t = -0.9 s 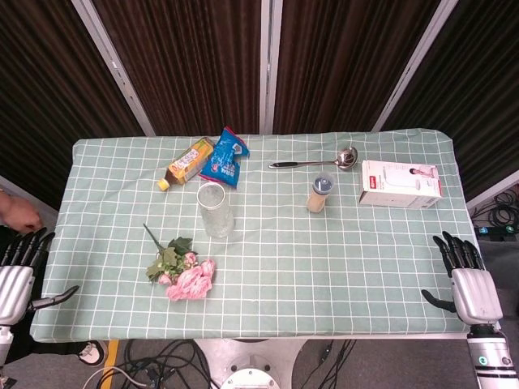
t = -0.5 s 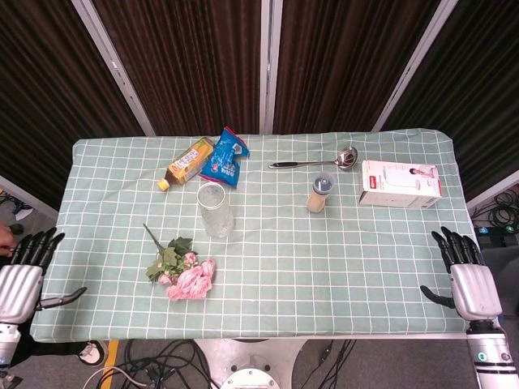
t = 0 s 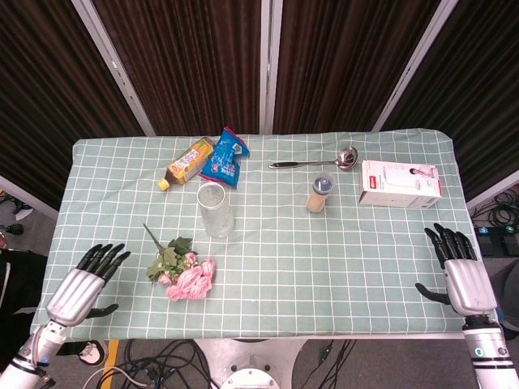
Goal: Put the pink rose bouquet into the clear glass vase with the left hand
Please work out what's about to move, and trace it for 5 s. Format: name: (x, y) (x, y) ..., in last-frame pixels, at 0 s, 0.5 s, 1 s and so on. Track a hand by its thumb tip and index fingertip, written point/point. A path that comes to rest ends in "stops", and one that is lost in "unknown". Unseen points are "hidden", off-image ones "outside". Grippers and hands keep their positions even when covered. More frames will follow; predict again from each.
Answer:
pink rose bouquet: (182, 269) (182, 269) (182, 269) (182, 269) (178, 270) (167, 270) (143, 257) (96, 214) (67, 173) (69, 151) (107, 151)
left robot hand: (118, 306)/(130, 253) (149, 305)/(176, 256) (169, 306)/(200, 261) (179, 304)/(212, 261) (180, 300)/(211, 264) (177, 296)/(201, 269) (159, 279)/(178, 251) (117, 235)/(128, 200) (86, 180)/(69, 147) (64, 139)/(43, 112) (101, 132)/(85, 106)
right robot hand: (416, 284)/(425, 229) (417, 281)/(427, 226) (416, 282)/(427, 227) (417, 283)/(429, 229) (419, 283)/(430, 229) (420, 282)/(432, 229) (422, 282)/(435, 229) (424, 282)/(436, 230) (422, 285)/(432, 232) stops

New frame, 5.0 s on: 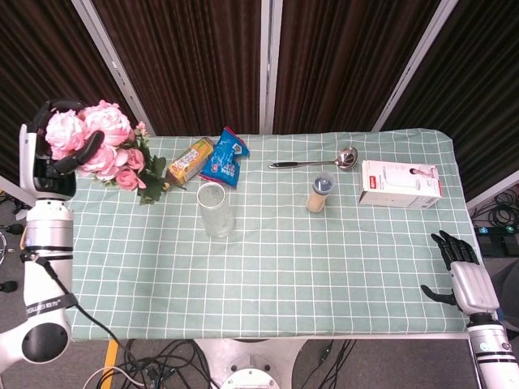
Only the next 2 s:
pink rose bouquet: (107, 151) (155, 157) (185, 173) (213, 181) (227, 178)
left robot hand: (101, 132)/(85, 106) (155, 139)/(145, 117) (183, 161)/(172, 130) (175, 171)/(150, 124) (139, 166)/(92, 103)

